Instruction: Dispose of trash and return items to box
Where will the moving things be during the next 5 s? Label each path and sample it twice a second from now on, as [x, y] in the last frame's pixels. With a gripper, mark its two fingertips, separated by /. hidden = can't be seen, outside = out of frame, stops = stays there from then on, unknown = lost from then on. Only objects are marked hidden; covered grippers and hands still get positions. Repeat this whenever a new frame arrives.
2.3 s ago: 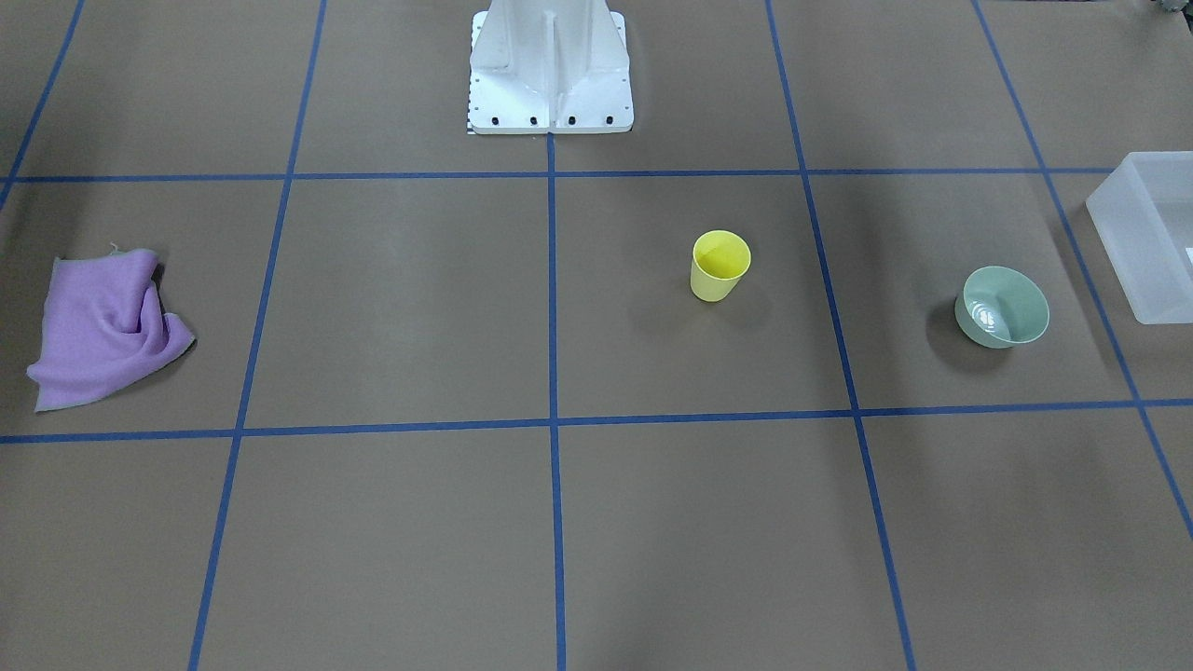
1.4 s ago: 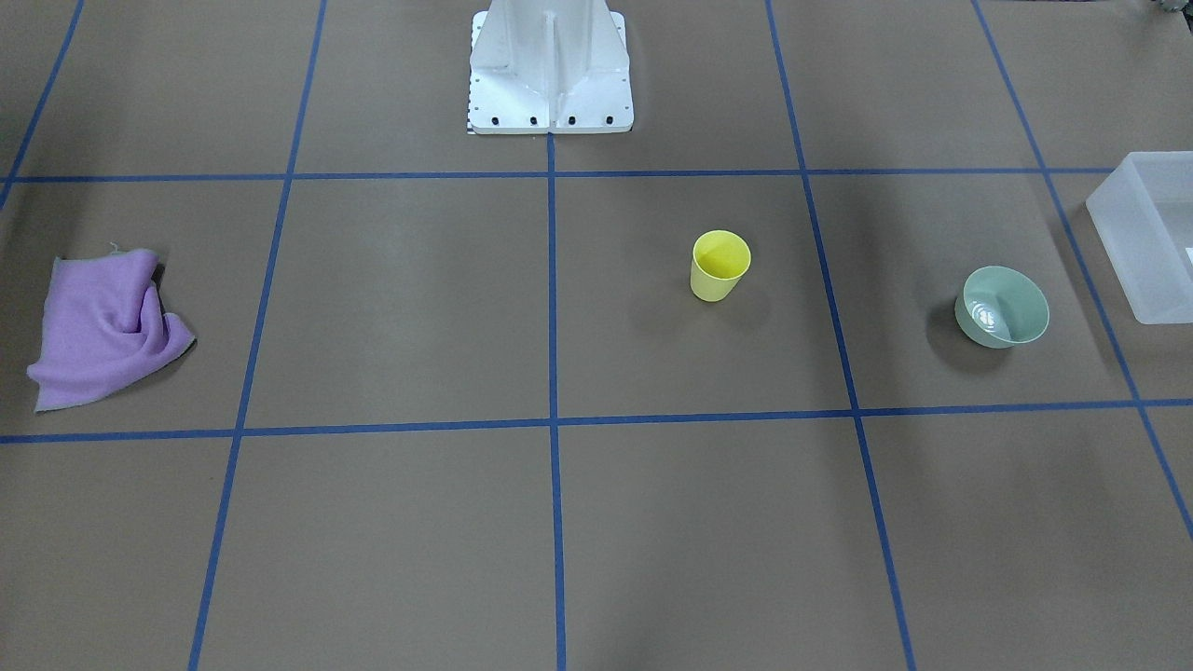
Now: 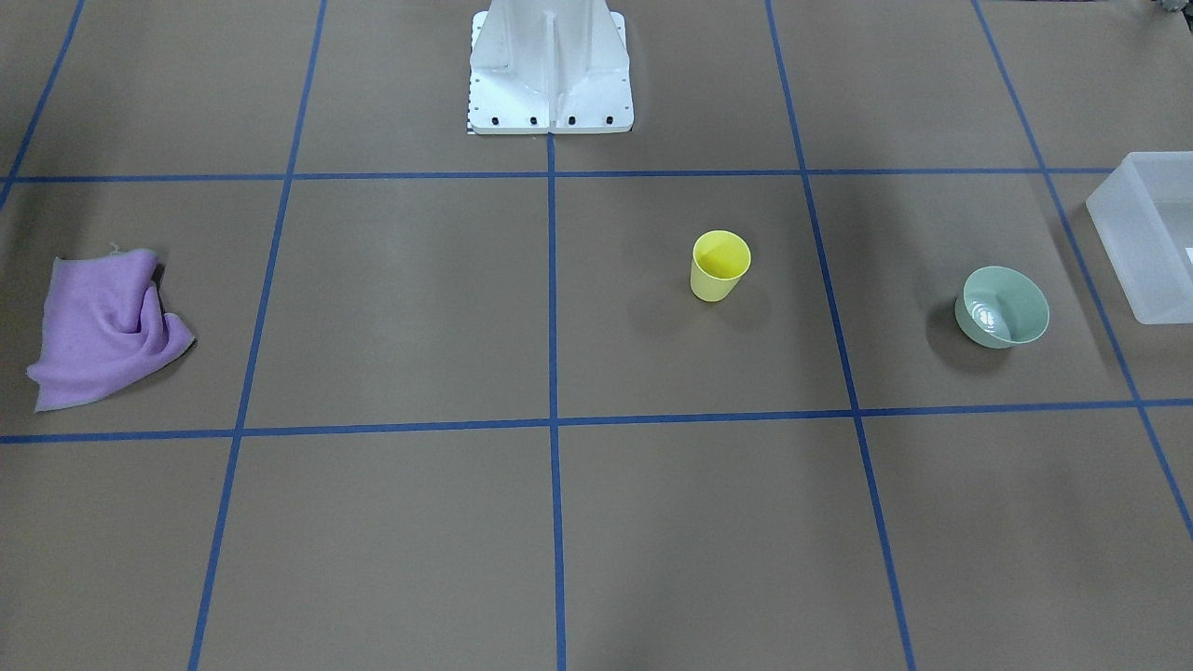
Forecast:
yellow cup: [719, 265] [719, 265] [719, 265] [719, 265] [719, 265] [719, 265] [723, 262] [739, 252] [755, 243] [778, 236] [827, 242]
robot's left gripper: outside outside outside/[1152, 273] [1025, 258]/[972, 263] [854, 249]/[801, 255] [787, 247]/[733, 251] [766, 259]/[720, 263] [745, 271]/[732, 272] [743, 238]/[741, 239] [821, 236]/[819, 236] [864, 247]/[862, 247]
robot's right gripper: outside outside outside outside outside outside outside outside outside [83, 269]/[8, 284] [120, 293]/[49, 312]

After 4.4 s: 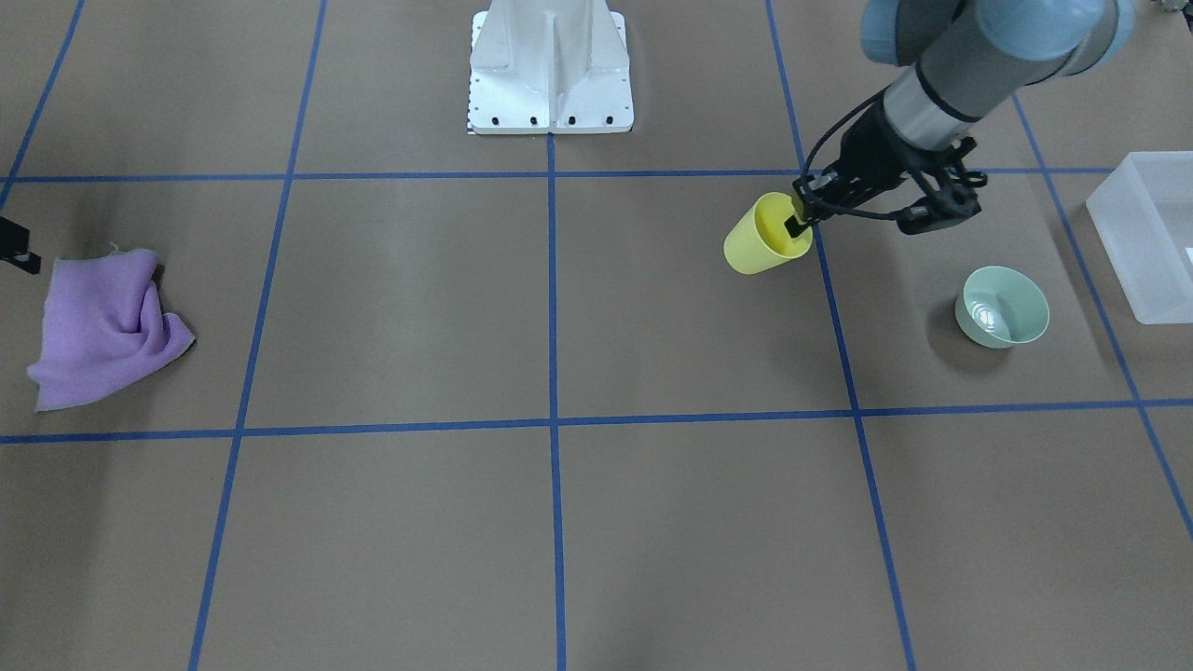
yellow cup: [768, 235] [816, 241] [865, 247] [900, 249] [924, 249] [948, 248] hidden hidden hidden hidden [1191, 231]
purple cloth: [104, 330] [104, 330] [104, 330] [107, 334] [113, 340] [118, 347] [91, 337] [30, 311] hidden hidden hidden
robot's left gripper: [803, 233]/[801, 234] [858, 246]/[856, 246] [898, 248]/[897, 249] [914, 248]/[913, 248] [923, 247]/[922, 247] [974, 244]/[973, 244] [1163, 251]/[1162, 251] outside outside outside outside
robot's right gripper: [60, 267]/outside [113, 287]/[41, 306] [147, 303]/[78, 325] [152, 310]/[86, 329] [133, 323]/[106, 331] [108, 335]/[107, 336] [48, 322]/[47, 323] outside outside outside outside

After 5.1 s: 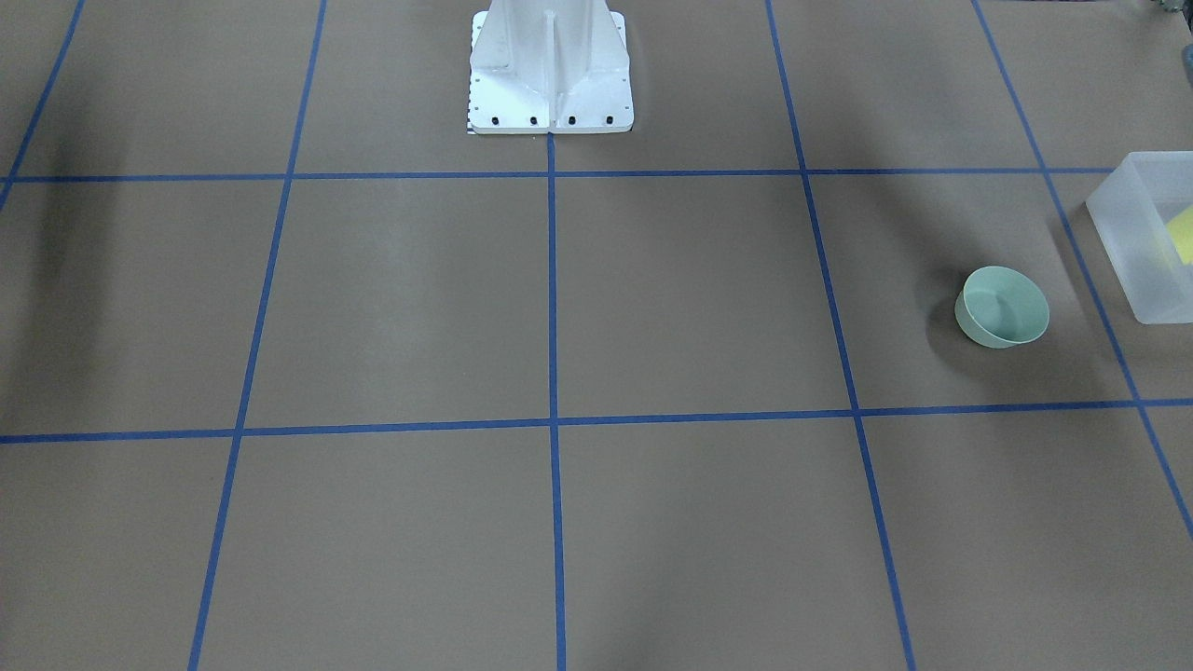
pale green bowl: [1003, 308] [1003, 308] [1003, 308] [1003, 308] [1003, 308] [1003, 308] [1003, 308] [1003, 308] [1005, 306] [1068, 279] [1130, 251]
robot's left gripper: outside outside outside outside/[1164, 273] [1190, 285]/[1132, 289] [1172, 293]/[1115, 297] [1119, 290]/[1067, 298] [1065, 294]/[1017, 302] [1026, 302]/[1010, 305] [1013, 287]/[1012, 287] [1138, 268]/[1137, 268]

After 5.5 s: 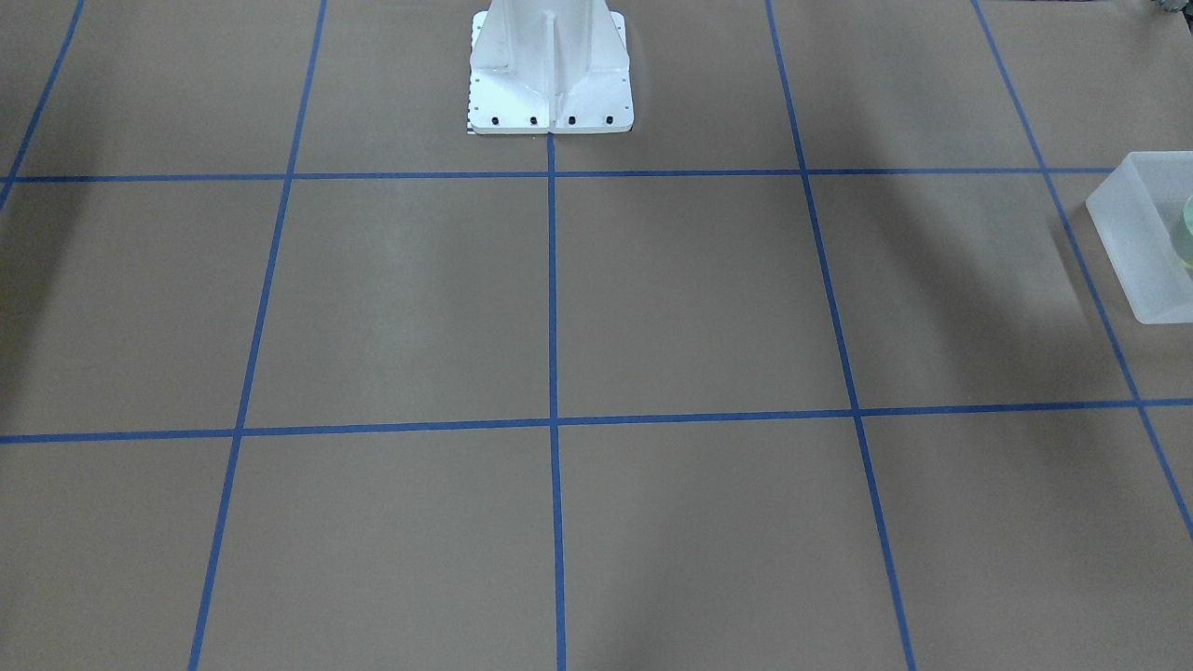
yellow cup: [1191, 242] [1189, 239] [1187, 235] [1186, 231] [1173, 237] [1161, 242] [1149, 248] stops

